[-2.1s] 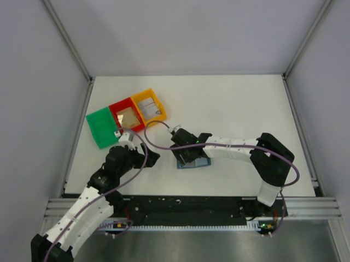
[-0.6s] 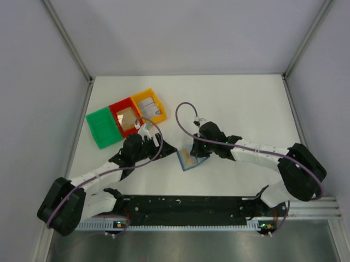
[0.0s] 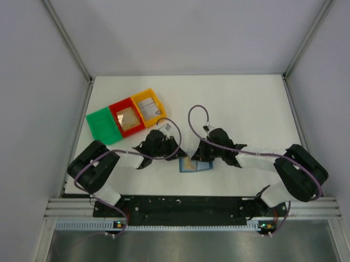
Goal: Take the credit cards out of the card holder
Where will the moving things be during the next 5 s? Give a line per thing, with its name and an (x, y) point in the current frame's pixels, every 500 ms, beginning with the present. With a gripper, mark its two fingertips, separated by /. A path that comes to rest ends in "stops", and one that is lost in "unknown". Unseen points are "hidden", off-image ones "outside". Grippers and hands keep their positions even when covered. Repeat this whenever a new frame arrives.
robot's left gripper: (186, 155)/(187, 154) (186, 156)/(186, 156) (185, 156)/(186, 156) (185, 156)/(186, 156) (185, 157)/(185, 157) (184, 157)/(185, 157) (183, 158)/(183, 158) (190, 155)/(191, 155) (201, 155)/(202, 155) (201, 157)/(202, 157) (199, 151)/(200, 151)
robot's right gripper: (192, 158)/(192, 158) (200, 155)/(202, 155) (193, 145)/(198, 145) (192, 156)/(192, 156) (194, 158)/(194, 158) (189, 158)/(189, 158) (192, 161)/(192, 161) (195, 149)/(202, 148) (198, 149)/(201, 149) (208, 166)/(208, 166) (203, 160)/(203, 160)

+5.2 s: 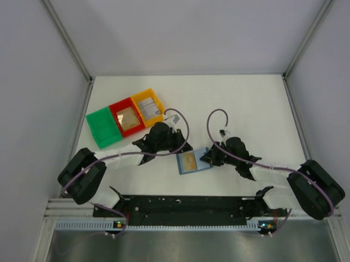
gold credit card: (189, 162) (188, 162) (189, 162) (191, 161) (192, 162) (191, 163) (191, 164) (191, 164) (194, 163) (198, 162) (201, 162)
robot's left gripper: (191, 149)/(192, 149) (179, 160)/(180, 159) (182, 162)/(182, 162) (183, 161)/(184, 161) (183, 161)/(183, 161) (182, 161)/(182, 161) (184, 157)/(184, 157) (186, 161)/(187, 161) stops
robot's right gripper: (200, 158)/(201, 158) (194, 157)/(196, 157) (193, 159)/(195, 160) (193, 158)/(194, 159) (195, 159)/(195, 159) (196, 162)/(196, 162) (195, 161)/(195, 161) (195, 162)/(195, 162) (197, 161)/(197, 161) (203, 158)/(203, 158) (203, 159)/(204, 160)

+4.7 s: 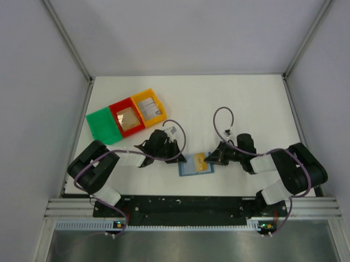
gold credit card: (200, 162) (202, 160) (204, 156) (204, 143) (204, 130) (203, 127) (197, 125) (152, 112) (127, 112) (129, 116) (131, 119)
robot's left gripper: (186, 160)/(186, 160) (186, 160)/(186, 160) (184, 161)/(184, 161) (183, 144)/(190, 143) (191, 135)/(195, 134) (196, 135)/(197, 134) (193, 131)/(193, 131) (146, 115)/(146, 115) (120, 118)/(120, 118) (125, 124)/(125, 124) (124, 126)/(125, 127)
robot's right gripper: (204, 159)/(204, 159) (202, 158)/(203, 159) (207, 153)/(207, 153) (208, 140)/(208, 140) (208, 127)/(208, 127) (207, 126)/(207, 126) (205, 127)/(206, 128) (202, 134)/(212, 133) (201, 145)/(212, 142) stops

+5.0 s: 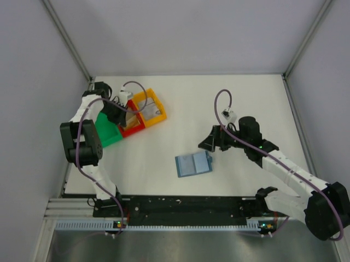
blue card holder: (194, 164) (194, 164) (194, 164) (193, 164) (191, 164) (187, 165) (189, 162) stops
robot's left gripper: (125, 126)/(125, 126) (114, 116)/(125, 120) (131, 119)/(147, 121) (143, 148)/(155, 146) (148, 155)/(158, 153) (152, 156)/(163, 153) (165, 160)/(174, 159) (181, 160)/(186, 160) (192, 156)/(195, 156) (195, 155)/(198, 155) (195, 150)/(197, 150)
robot's right gripper: (199, 145)/(209, 143) (200, 145)/(211, 142) (193, 151)/(206, 145) (183, 168)/(193, 159) (182, 167)/(188, 162) (180, 165)/(181, 164) (183, 152)/(186, 151) (190, 154)/(192, 153) (195, 150)/(197, 150) (201, 160)/(201, 160) (195, 160)/(195, 160)

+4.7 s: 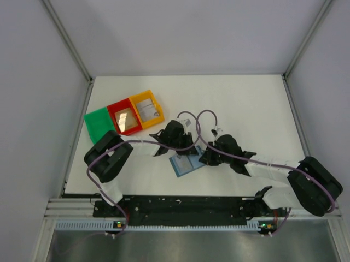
silver credit card: (183, 163) (183, 163) (184, 163) (184, 162) (185, 161) (187, 161) (189, 160) (189, 160) (190, 160) (191, 159) (194, 157)
robot's left gripper: (196, 154)/(198, 154) (190, 141)/(192, 141) (175, 161)/(177, 160) (177, 163)/(177, 163) (178, 161)/(178, 161) (177, 159)/(177, 159) (176, 157)/(178, 156) (184, 157)/(185, 157) stops
robot's right gripper: (199, 160)/(200, 160) (193, 158)/(193, 158) (188, 158)/(189, 158) (187, 159)/(188, 160) (190, 159)/(190, 159) (194, 158)/(194, 158) (194, 158)/(194, 158) (194, 158)/(194, 158) (197, 156)/(197, 156) (194, 155)/(195, 155) (199, 153)/(199, 153)

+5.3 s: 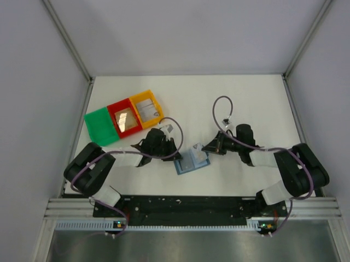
silver credit card: (199, 152) (200, 150) (200, 138) (198, 135) (189, 127) (159, 105) (149, 108) (149, 112) stops
robot's left gripper: (182, 157)/(182, 157) (183, 150)/(191, 147) (193, 146)/(197, 143) (199, 144)/(199, 144) (187, 135)/(187, 135) (152, 113)/(152, 113) (142, 111)/(142, 111) (142, 115)/(142, 115) (143, 117)/(144, 118) (136, 98)/(147, 105) (138, 124)/(153, 125)
robot's right gripper: (202, 149)/(202, 149) (203, 147)/(203, 147) (207, 135)/(207, 135) (205, 134)/(205, 134) (204, 133)/(207, 136) (203, 139)/(212, 141) (205, 148)/(216, 148) (204, 147)/(216, 147) (204, 147)/(216, 147) (204, 148)/(217, 146) (190, 164)/(201, 154)

